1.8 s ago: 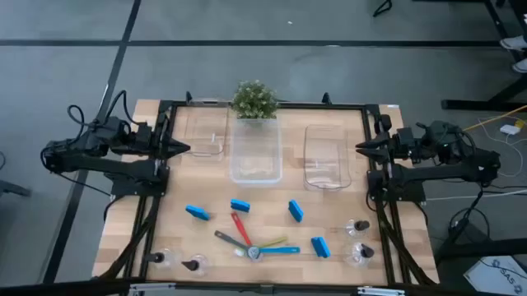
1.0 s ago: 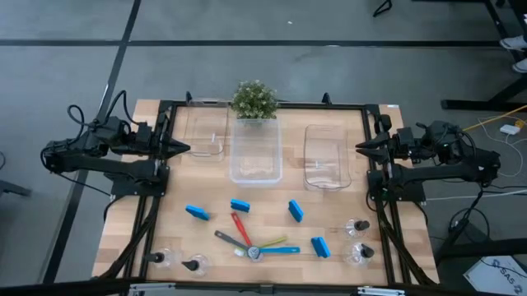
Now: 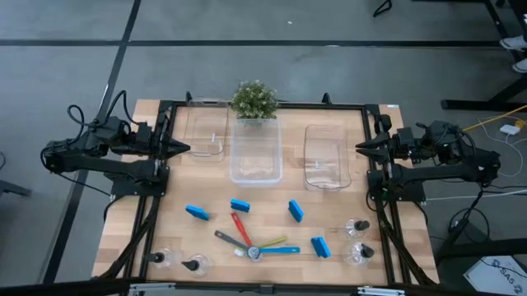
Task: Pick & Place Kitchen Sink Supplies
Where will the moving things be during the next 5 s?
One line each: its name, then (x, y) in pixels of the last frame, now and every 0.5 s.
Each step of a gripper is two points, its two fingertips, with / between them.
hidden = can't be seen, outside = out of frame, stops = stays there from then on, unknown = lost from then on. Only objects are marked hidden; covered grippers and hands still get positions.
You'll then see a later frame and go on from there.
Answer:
robot's right gripper: (351, 150)/(350, 146) (351, 150)/(350, 146) (351, 150)/(350, 146) (351, 149)/(350, 147) (357, 178)/(355, 176) (350, 162)/(349, 159) (337, 169)/(336, 166) (328, 194)/(327, 191) (362, 214)/(362, 212) (381, 233)/(381, 231) (387, 239)/(387, 239)

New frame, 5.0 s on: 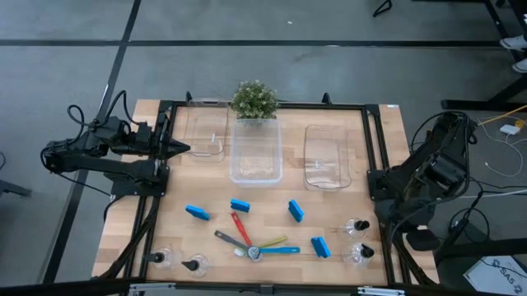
clear soap dispenser with black pump: (356, 228) (356, 228) (356, 228) (356, 228) (356, 228) (356, 228) (356, 228) (356, 228) (356, 227) (351, 224) (342, 210)
robot's right gripper: (387, 239)/(387, 239) (373, 229)/(373, 229) (369, 232)/(366, 227) (367, 226)/(360, 210) (365, 225)/(360, 211) (368, 230)/(364, 216) (365, 234)/(360, 220) (362, 231)/(360, 222) (361, 228)/(359, 222) (362, 223)/(361, 216) (357, 213)/(355, 207)

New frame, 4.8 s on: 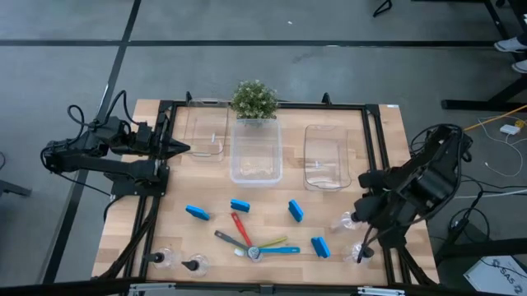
clear soap dispenser with black pump: (346, 221) (337, 192) (328, 163) (319, 134) (327, 123) (333, 136) (335, 143) (333, 143) (334, 142) (331, 147) (330, 146)
robot's right gripper: (360, 218)/(358, 212) (350, 199)/(348, 192) (335, 158)/(334, 152) (335, 127)/(336, 121) (340, 112)/(342, 107) (347, 126)/(349, 121) (349, 127)/(351, 122) (345, 126)/(348, 121) (345, 125)/(348, 121) (342, 130)/(344, 126) (343, 129)/(348, 121)

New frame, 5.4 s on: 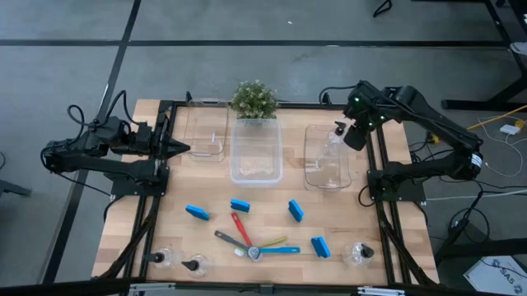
robot's right gripper: (349, 133)/(354, 124) (356, 141)/(361, 133) (354, 156)/(358, 148) (335, 179)/(338, 170) (334, 214)/(336, 203) (352, 241)/(352, 229) (350, 246)/(353, 235) (358, 251)/(362, 241) (365, 256)/(369, 245) (369, 255)/(371, 250) (370, 253)/(372, 247)

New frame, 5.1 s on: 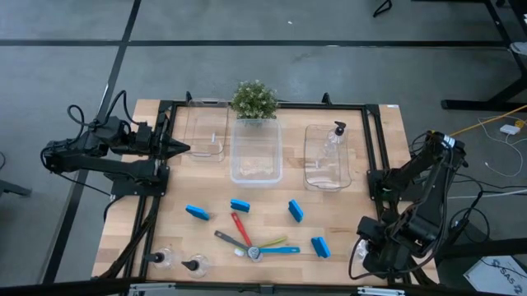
clear soap dispenser with black pump: (364, 250) (371, 243) (362, 238) (347, 228) (332, 205) (323, 180) (319, 158) (315, 150) stops
robot's right gripper: (371, 251)/(373, 246) (377, 243)/(378, 238) (370, 238)/(371, 233) (360, 228)/(361, 223) (354, 200)/(355, 194) (341, 172)/(342, 167) (331, 152)/(333, 147) (331, 141)/(333, 136) (334, 143)/(336, 139) (327, 143)/(329, 138) (324, 142)/(326, 137)

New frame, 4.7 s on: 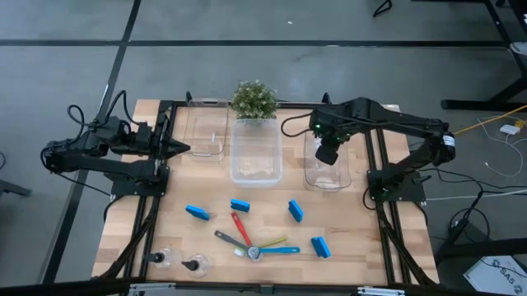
robot's right gripper: (325, 142)/(327, 137) (324, 139)/(326, 134) (323, 136)/(326, 131) (323, 136)/(326, 131) (323, 143)/(324, 139) (328, 159)/(330, 155) (341, 181)/(343, 177) (356, 209)/(358, 204) (350, 224)/(351, 219) (342, 238)/(343, 233) (335, 249)/(339, 238)

